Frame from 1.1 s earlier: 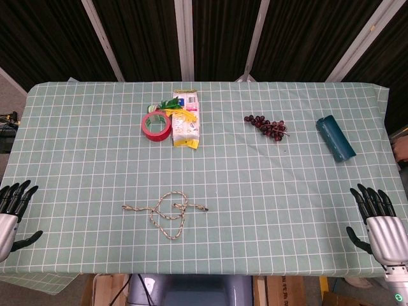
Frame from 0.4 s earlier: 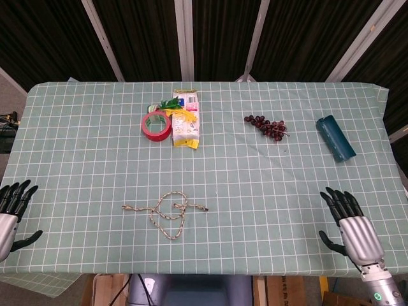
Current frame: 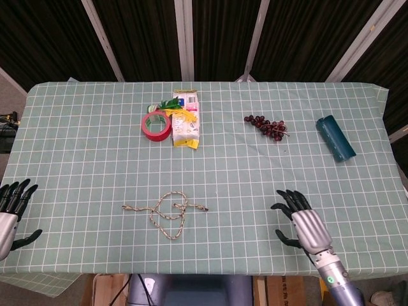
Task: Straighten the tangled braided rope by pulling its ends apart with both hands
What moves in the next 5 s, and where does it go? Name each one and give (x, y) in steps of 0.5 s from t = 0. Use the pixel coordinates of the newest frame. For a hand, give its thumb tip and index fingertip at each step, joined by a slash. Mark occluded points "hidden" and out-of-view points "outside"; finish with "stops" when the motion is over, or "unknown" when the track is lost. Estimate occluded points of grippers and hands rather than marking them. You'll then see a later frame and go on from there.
braided rope: (169, 212) (169, 212) (169, 212) (169, 212) (169, 212) (169, 212) (171, 212) (176, 212) stops
left robot hand: (41, 231)/(37, 185) (43, 229)/(38, 184) (43, 228)/(38, 183) (43, 228)/(38, 183) (44, 228)/(38, 182) (44, 228)/(38, 183) (45, 229)/(41, 184) (74, 224)/(76, 191) (113, 210)/(117, 197) (132, 212)/(134, 202) (137, 213)/(139, 206)
right robot hand: (277, 231)/(272, 208) (231, 226)/(228, 212) (214, 218)/(212, 205) (207, 215)/(205, 203) (204, 214)/(203, 205) (203, 213)/(204, 209) (212, 206)/(213, 202) (228, 206)/(229, 202) (233, 207)/(233, 203) stops

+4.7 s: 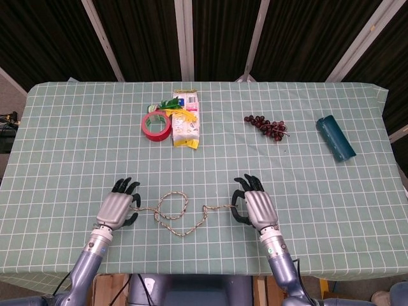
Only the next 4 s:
braided rope: (178, 212) (179, 212) (180, 212) (184, 210) (190, 193) (195, 194) (198, 192) (201, 193) (205, 195)
left robot hand: (136, 214)/(138, 206) (138, 212)/(139, 206) (138, 211)/(138, 208) (135, 205)/(135, 202) (98, 189)/(99, 185) (93, 194)/(94, 191) (87, 195)/(88, 192) (82, 197)/(83, 193) (83, 201)/(84, 198)
right robot hand: (233, 208)/(233, 204) (234, 207)/(235, 204) (235, 207)/(235, 203) (242, 202)/(243, 199) (290, 186)/(291, 183) (305, 186)/(306, 183) (318, 185)/(319, 182) (326, 186)/(328, 183) (329, 189)/(330, 186)

